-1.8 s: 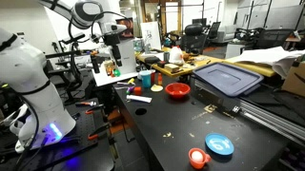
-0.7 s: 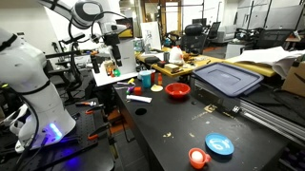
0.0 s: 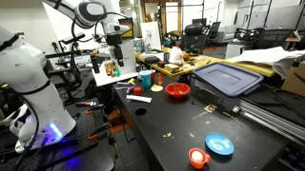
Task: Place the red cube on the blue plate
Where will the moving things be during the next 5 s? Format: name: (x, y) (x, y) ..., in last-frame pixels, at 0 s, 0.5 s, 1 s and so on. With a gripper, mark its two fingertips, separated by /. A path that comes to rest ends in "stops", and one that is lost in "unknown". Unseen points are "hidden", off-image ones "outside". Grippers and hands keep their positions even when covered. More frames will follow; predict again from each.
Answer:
gripper: (123, 66)/(120, 65) (127, 64)/(124, 63) (130, 62)/(126, 60) (133, 64)/(128, 61) (133, 67)/(129, 64) (135, 73)/(131, 69) (135, 78)/(132, 74) (134, 81)/(132, 77) (133, 86)/(133, 81) (136, 90)/(136, 86) (137, 92)/(137, 89)

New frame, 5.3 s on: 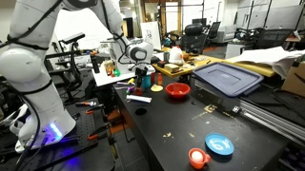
red cube: (138, 90) (140, 87) (138, 79) (139, 76) (143, 78) (148, 80) (152, 84) (156, 87) (162, 88) (170, 89) (181, 91)
gripper: (138, 91)/(138, 89) (139, 86)/(139, 84) (137, 78)/(137, 76) (138, 76)/(138, 74) (143, 77)/(142, 76) (147, 79)/(147, 78) (150, 82)/(151, 80) (154, 86)/(156, 84) (160, 88)/(162, 86) (168, 86)/(171, 85) (179, 90)/(183, 88)

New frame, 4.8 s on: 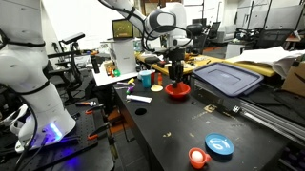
red cube: (177, 89) (184, 93) (185, 93) (190, 98) (206, 107) (219, 112) (223, 113) (225, 115) (228, 126) (226, 129) (226, 129)
gripper: (175, 87)/(178, 86) (182, 92)/(185, 90) (182, 91)/(185, 89) (185, 97)/(189, 95) (201, 107)/(207, 104) (213, 111)/(221, 110) (217, 112)/(226, 111) (219, 113)/(228, 112) (223, 122)/(235, 121) (225, 114)/(245, 111) (230, 110)/(250, 106)

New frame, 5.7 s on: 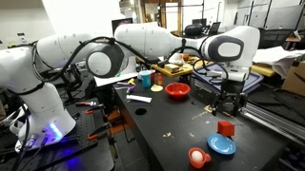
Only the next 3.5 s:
blue plate: (221, 144) (222, 142) (219, 141) (212, 140) stops
gripper: (215, 115)/(234, 115) (211, 124)/(229, 125) (216, 127)/(225, 128) (222, 128)/(223, 128) (227, 126)/(228, 126) (234, 124)/(236, 124) (237, 119)/(246, 116) (240, 104)/(249, 97)

